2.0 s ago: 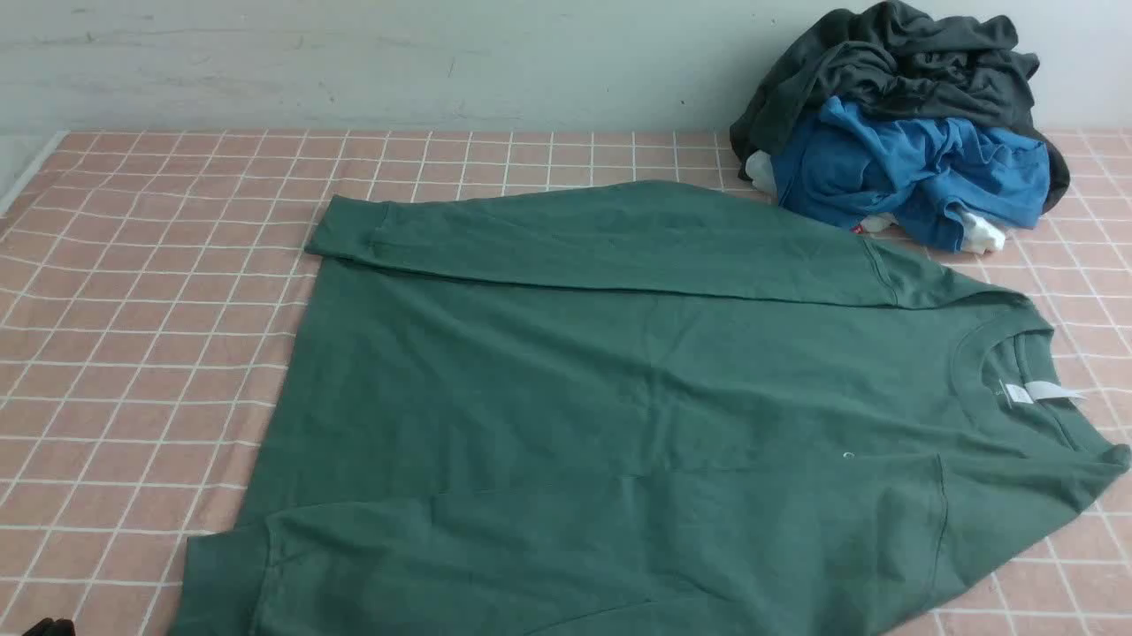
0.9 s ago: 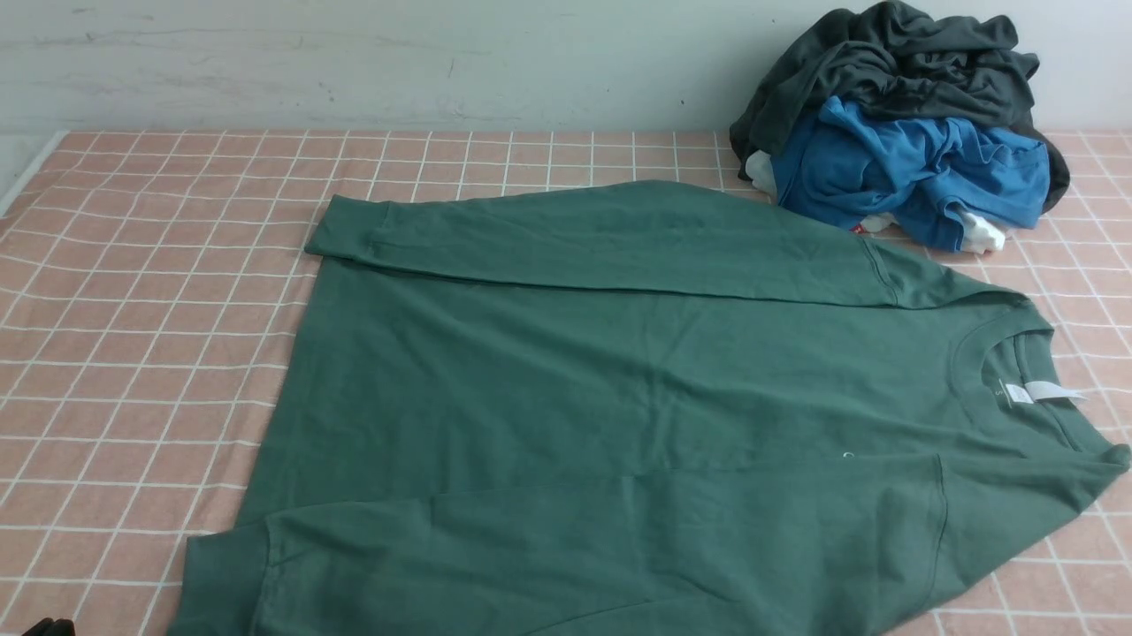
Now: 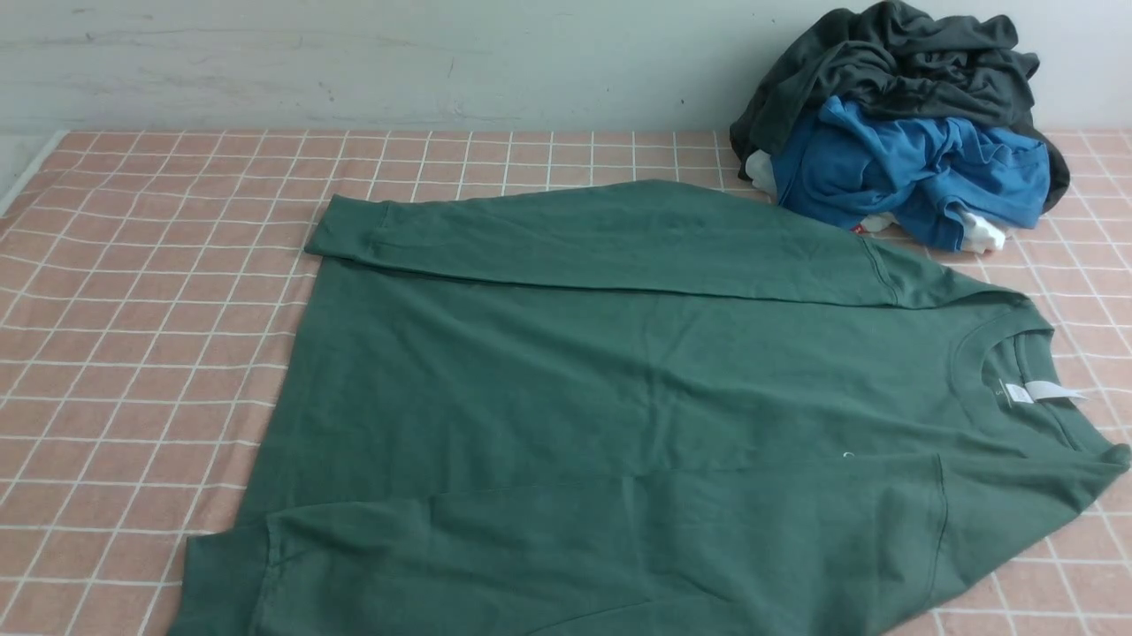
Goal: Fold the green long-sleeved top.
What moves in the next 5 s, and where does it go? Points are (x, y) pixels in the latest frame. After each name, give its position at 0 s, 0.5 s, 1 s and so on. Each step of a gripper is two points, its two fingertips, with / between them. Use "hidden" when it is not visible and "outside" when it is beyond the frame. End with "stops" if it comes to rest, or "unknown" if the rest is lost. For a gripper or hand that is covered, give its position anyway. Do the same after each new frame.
robot's left gripper: outside (128, 430)/(129, 430) (167, 550)/(221, 543) (211, 546)/(237, 541) (187, 563)/(233, 557) (195, 516)/(202, 515) (224, 330)/(230, 330) (272, 200)/(320, 198) (325, 245)/(333, 245) (280, 259)/(282, 259) (227, 395)/(244, 399)
robot's right gripper: outside outside (931, 539)/(931, 539) (899, 533)/(899, 533) (899, 533)/(899, 533) (899, 532)/(899, 532) (899, 532)/(899, 532) (898, 529)/(898, 529) (898, 523)/(898, 523) (898, 525)/(898, 525) (898, 536)/(898, 536)

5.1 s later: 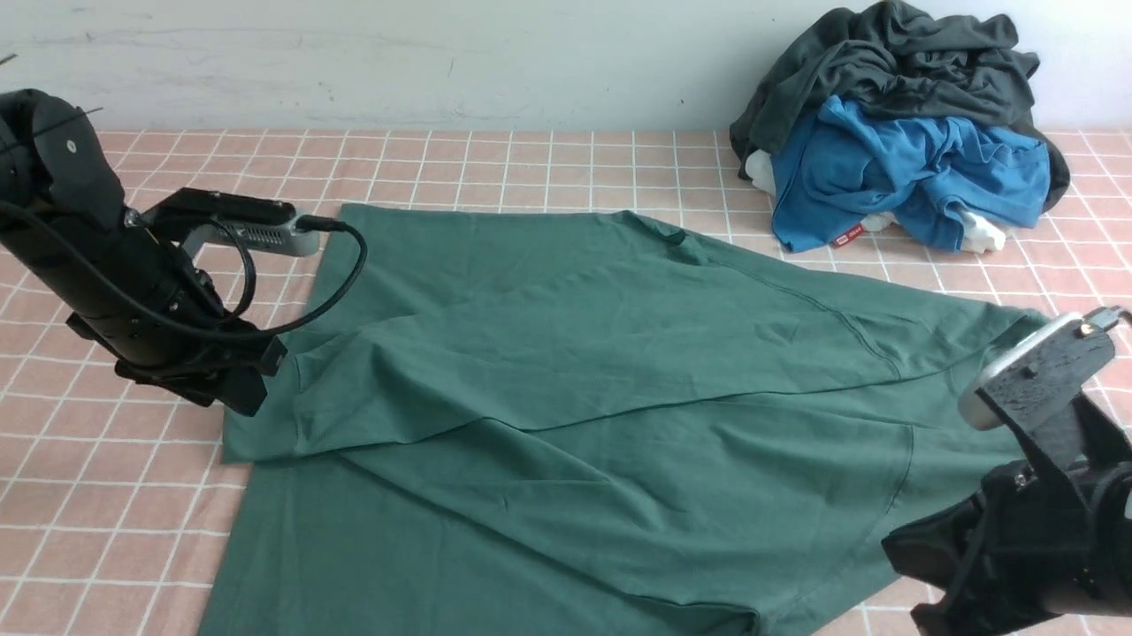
green long-sleeved top: (628, 428) (628, 428) (628, 428) (624, 428) (623, 428) (625, 403) (631, 363) (646, 331) stops
robot's left gripper: (222, 394)/(251, 401) (246, 608)/outside outside (236, 612)/(237, 613) (243, 616)/(244, 617) (255, 606)/(256, 607) (245, 315)/(246, 316) (345, 219)/(356, 222) (339, 165)/(369, 175) (295, 55)/(310, 61) outside
robot's right gripper: (898, 546)/(898, 546) (870, 590)/(870, 590) (857, 588)/(857, 588) (870, 541)/(872, 535) (942, 567)/(934, 507) (949, 546)/(949, 544) (970, 400)/(971, 398) (874, 243)/(879, 237) (782, 255)/(794, 248) (708, 247)/(709, 246) (770, 199)/(780, 197)

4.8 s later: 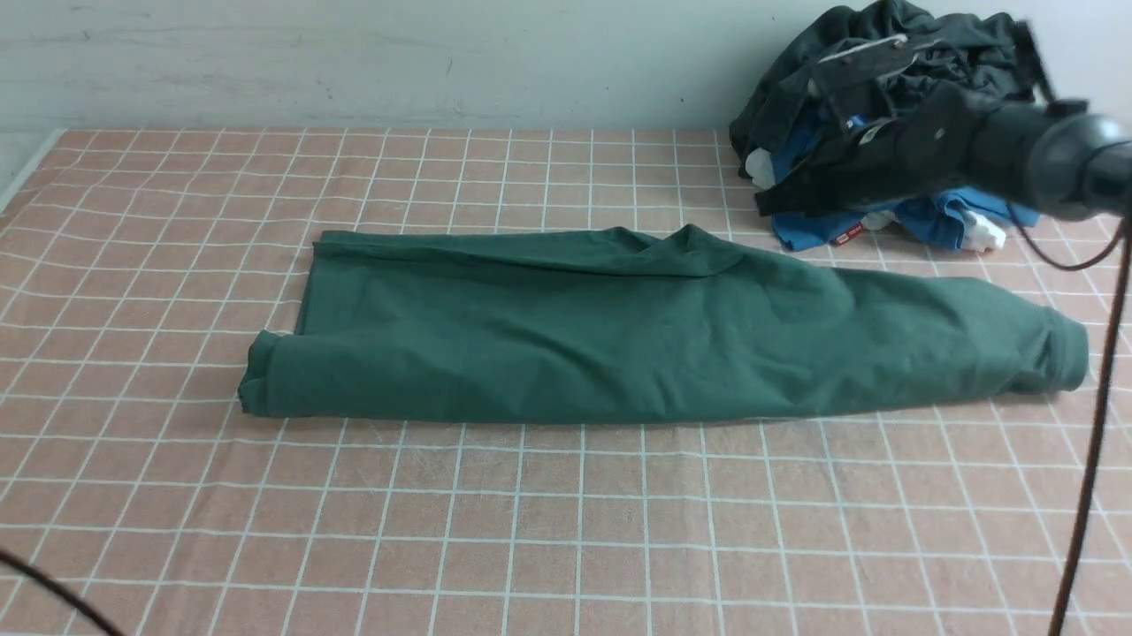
green long-sleeved top: (647, 332) (647, 332) (646, 330) (646, 330) (644, 330) (644, 330) (642, 330) (716, 313) (591, 332) (585, 339) (583, 338)
robot's left gripper: outside (82, 184)/(94, 189) outside outside outside outside outside outside outside outside outside
robot's right gripper: (773, 198)/(785, 194) (644, 293)/(644, 293) (691, 149)/(702, 146) (1005, 190)/(1069, 186) (981, 389)/(1042, 393) (1008, 349)/(1084, 352) (1010, 376)/(1038, 378) (1087, 138)/(1091, 138) (488, 223)/(495, 220) (435, 205)/(485, 173) (404, 344)/(405, 343)

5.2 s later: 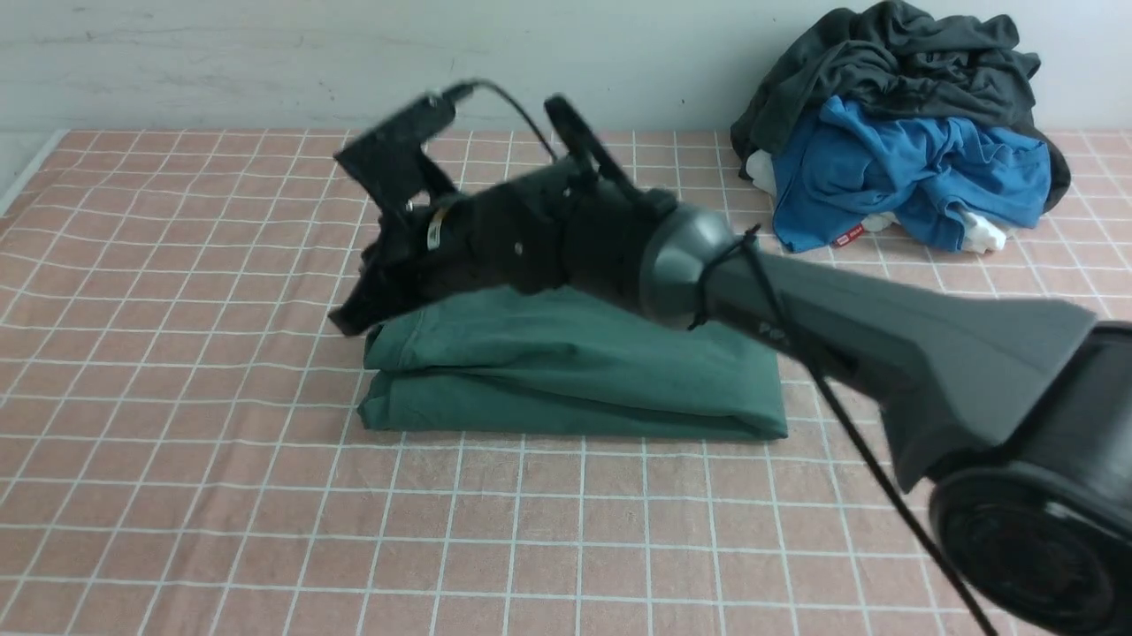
robot's left gripper: outside outside outside outside outside outside outside outside (11, 634)/(11, 634) outside outside
robot's right gripper: (372, 271)/(372, 271) outside outside (885, 609)/(885, 609) (982, 623)/(982, 623) outside outside stops

